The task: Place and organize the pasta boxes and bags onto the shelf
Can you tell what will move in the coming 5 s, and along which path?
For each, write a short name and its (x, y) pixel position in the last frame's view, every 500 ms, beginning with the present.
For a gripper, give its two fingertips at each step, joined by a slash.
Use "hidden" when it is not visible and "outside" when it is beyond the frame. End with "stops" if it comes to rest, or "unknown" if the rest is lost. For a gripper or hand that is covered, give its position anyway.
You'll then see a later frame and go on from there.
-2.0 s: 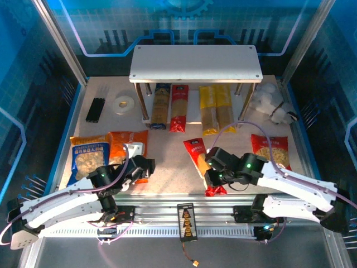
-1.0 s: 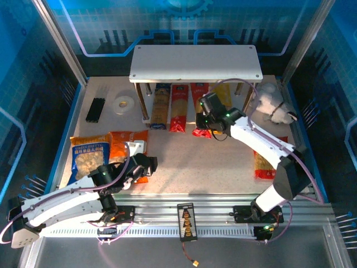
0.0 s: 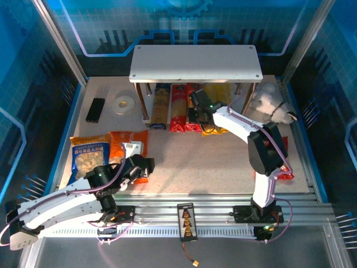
orange pasta bag: (128, 157) (128, 157) (128, 157) (128, 157) (128, 157) (128, 157) (128, 157) (133, 158) (146, 160) (158, 162) (171, 163)
robot's left gripper: (138, 158)/(151, 159) (138, 159)/(150, 160) (136, 159)/(148, 159) (138, 158)/(150, 159) (131, 160)/(142, 160) (124, 152)/(135, 151) (118, 152)/(130, 151) (117, 153)/(129, 152) (121, 155)/(133, 155) (126, 161)/(136, 160) (135, 169)/(145, 169)
robot's right gripper: (193, 117)/(196, 117) (189, 112)/(203, 114) (196, 113)/(203, 113) (220, 124)/(232, 125) (205, 170)/(215, 168) (155, 187)/(166, 183) (139, 182)/(150, 180) (142, 179)/(146, 179) (158, 174)/(158, 174) (181, 178)/(181, 178) (195, 174)/(195, 174)

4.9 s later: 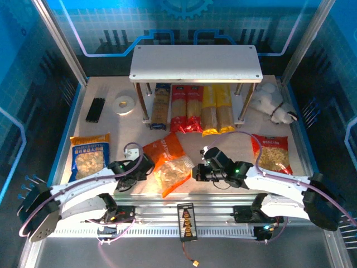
orange pasta bag: (169, 163) (180, 164) (184, 162) (192, 157) (197, 158) stops
blue pasta bag: (90, 161) (90, 161) (90, 161) (90, 161) (90, 161) (90, 161) (90, 161) (90, 160) (90, 158) (90, 157) (110, 153)
robot's left gripper: (131, 170)/(140, 169) (148, 163)/(157, 163) (152, 159)/(161, 160) (163, 149)/(173, 150) (162, 150)/(171, 150) (143, 149)/(156, 149) (103, 153)/(122, 148) (89, 159)/(108, 148) (90, 163)/(108, 152) (96, 156)/(103, 153) (117, 149)/(117, 149)
robot's right gripper: (192, 173)/(193, 173) (200, 178)/(200, 178) (205, 176)/(206, 176) (206, 179)/(206, 179) (212, 176)/(213, 176) (214, 175)/(223, 176) (195, 162)/(206, 160) (182, 164)/(193, 160) (188, 156)/(199, 152) (190, 154)/(201, 151) (191, 153)/(201, 151)

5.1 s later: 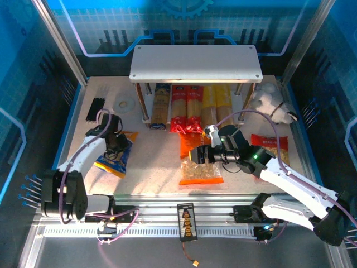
blue pasta bag: (115, 152) (132, 157) (138, 155) (140, 155) stops
red pasta bag: (272, 157) (272, 157) (272, 157) (272, 157) (272, 157) (272, 157) (269, 155) (262, 156) (254, 158) (245, 160) (244, 161)
robot's left gripper: (122, 148)/(122, 148) (139, 153)/(139, 153) (146, 149)/(147, 148) (151, 144)/(160, 141) (148, 142)/(158, 141) (148, 143)/(159, 142) (146, 143)/(156, 142) stops
robot's right gripper: (191, 153)/(201, 151) (189, 154)/(199, 152) (192, 154)/(203, 152) (199, 155)/(211, 153) (241, 141)/(258, 145) (250, 149)/(269, 154) (252, 154)/(259, 157) (240, 157)/(243, 158) (229, 159)/(233, 160) (231, 153)/(247, 158) (234, 160)/(254, 163)

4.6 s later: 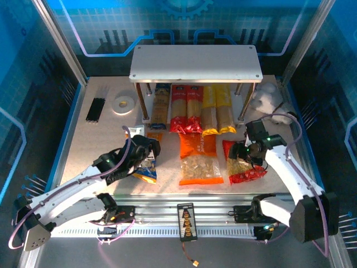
red pasta bag: (244, 161) (244, 161) (245, 160) (250, 158) (254, 156) (267, 132) (268, 85) (247, 53) (239, 53) (237, 56) (239, 56)
robot's right gripper: (232, 155)/(249, 160) (234, 160)/(254, 163) (236, 161)/(247, 163) (240, 160)/(241, 160) (247, 160)/(248, 160) (265, 136)/(266, 136) (266, 81)/(267, 81) (245, 49)/(246, 49) (236, 53)/(237, 53) (232, 51)/(247, 53) (253, 43)/(254, 43)

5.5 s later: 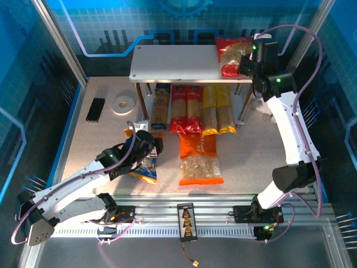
orange pasta bag: (199, 159) (199, 159) (199, 159) (199, 159) (199, 159) (199, 159) (199, 157) (200, 158) (205, 165) (206, 153) (197, 122)
robot's left gripper: (147, 140)/(159, 140) (147, 141)/(159, 141) (146, 147)/(157, 147) (143, 156)/(155, 156) (138, 158)/(151, 156) (137, 159)/(149, 157) (137, 159)/(149, 157) (136, 159)/(149, 157) (136, 158)/(149, 157) stops
robot's right gripper: (249, 60)/(250, 60) (246, 71)/(253, 72) (251, 74)/(264, 76) (214, 157)/(227, 154) (198, 166)/(218, 162) (189, 158)/(209, 156) (189, 157)/(205, 154) (197, 159)/(200, 159) (203, 165)/(203, 164) (211, 159)/(211, 159) (204, 121)/(205, 121)

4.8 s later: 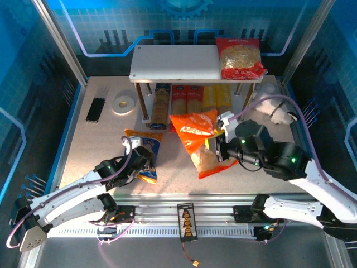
orange pasta bag: (205, 143) (184, 89) (185, 68) (191, 56) (197, 43) (197, 51) (195, 55) (195, 56) stops
robot's left gripper: (137, 157)/(150, 156) (138, 155)/(151, 154) (136, 155)/(149, 154) (133, 156)/(146, 155) (132, 156)/(145, 154) (132, 156)/(145, 154) (132, 156)/(145, 155) (132, 156)/(145, 155) (127, 157)/(141, 155) (126, 158)/(140, 156) (127, 162)/(142, 160)
robot's right gripper: (208, 139)/(209, 139) (190, 87)/(191, 86) (183, 39)/(184, 38) (198, 37)/(199, 37) (199, 39)/(200, 39) (196, 46)/(197, 46) (199, 45)/(212, 44) (216, 53)/(217, 53) (216, 69)/(217, 69) (220, 69)/(230, 67) (200, 148)/(209, 143)

